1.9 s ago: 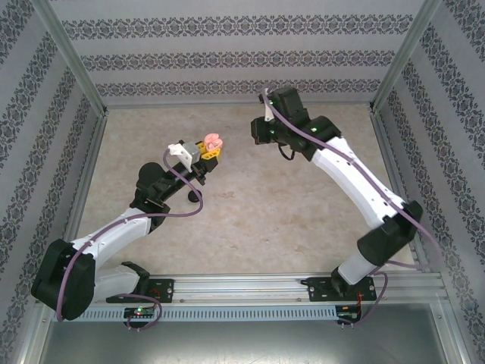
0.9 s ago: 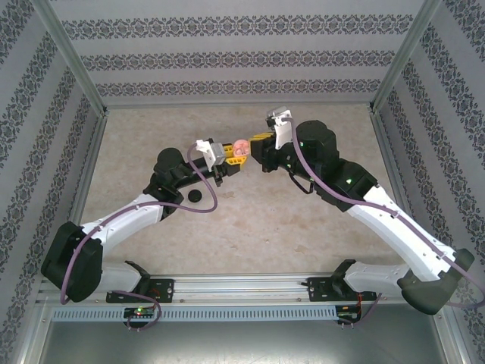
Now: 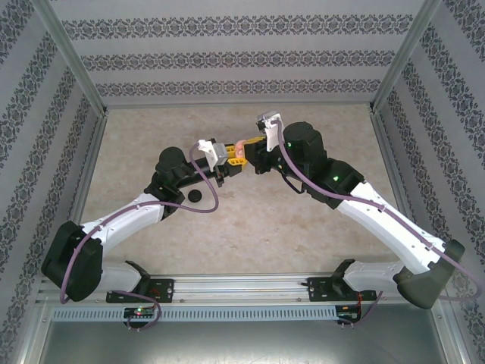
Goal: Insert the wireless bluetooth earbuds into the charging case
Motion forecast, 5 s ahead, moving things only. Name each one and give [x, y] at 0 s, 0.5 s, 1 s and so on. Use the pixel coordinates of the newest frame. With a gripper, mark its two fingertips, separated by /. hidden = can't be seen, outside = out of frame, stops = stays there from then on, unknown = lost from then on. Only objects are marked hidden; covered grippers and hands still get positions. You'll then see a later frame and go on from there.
pink round charging case: [242, 149] [242, 149] [242, 148] [242, 148] [242, 149] [242, 149] [242, 149] [241, 146] [242, 139] stops
robot's left gripper: [247, 152]/[249, 158] [246, 153]/[248, 158] [246, 152]/[248, 157] [246, 152]/[248, 157] [247, 152]/[249, 157] [246, 152]/[249, 158] [246, 153]/[249, 159] [245, 150]/[248, 155] [244, 141]/[248, 145] stops
robot's right gripper: [244, 146]/[247, 144] [244, 148]/[247, 146] [247, 149]/[249, 148] [249, 139]/[251, 138] [245, 144]/[247, 143] [246, 144]/[247, 143] [247, 146]/[248, 145] [247, 141]/[248, 140] [249, 127]/[250, 126] stops

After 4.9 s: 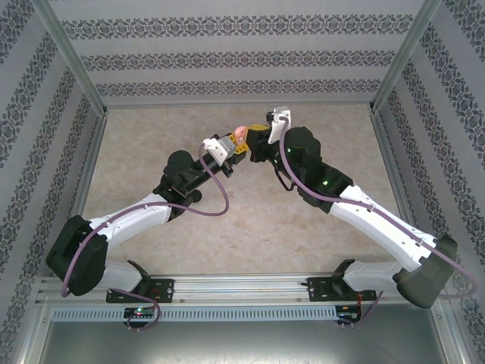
pink round charging case: [241, 135] [241, 136] [241, 137] [242, 139] [244, 143] [250, 151] [255, 159] [252, 168] [249, 177] stops
robot's left gripper: [244, 137]/[248, 142] [245, 138]/[248, 143] [244, 141]/[248, 145] [245, 141]/[248, 146] [246, 142]/[250, 147] [253, 153]/[256, 158] [258, 157]/[260, 162] [248, 154]/[251, 157] [249, 180]/[252, 181] [245, 182]/[250, 182] [239, 178]/[251, 178]
robot's right gripper: [249, 129]/[250, 129] [247, 130]/[249, 130] [245, 136]/[247, 136] [244, 136]/[254, 133] [245, 124]/[260, 122] [251, 117]/[252, 117] [254, 147]/[255, 147] [292, 158]/[298, 160] [294, 170]/[303, 175] [295, 169]/[306, 175] [296, 164]/[311, 171]

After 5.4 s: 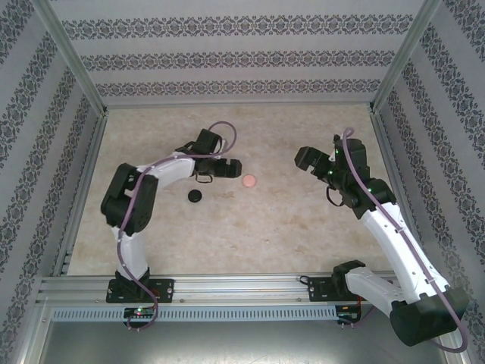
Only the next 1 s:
robot's left gripper: [216, 170]/[238, 171] [177, 147]/[204, 154] [141, 176]/[169, 178]
robot's right gripper: [302, 155]/[325, 167] [327, 153]/[356, 161] [322, 167]/[350, 170]

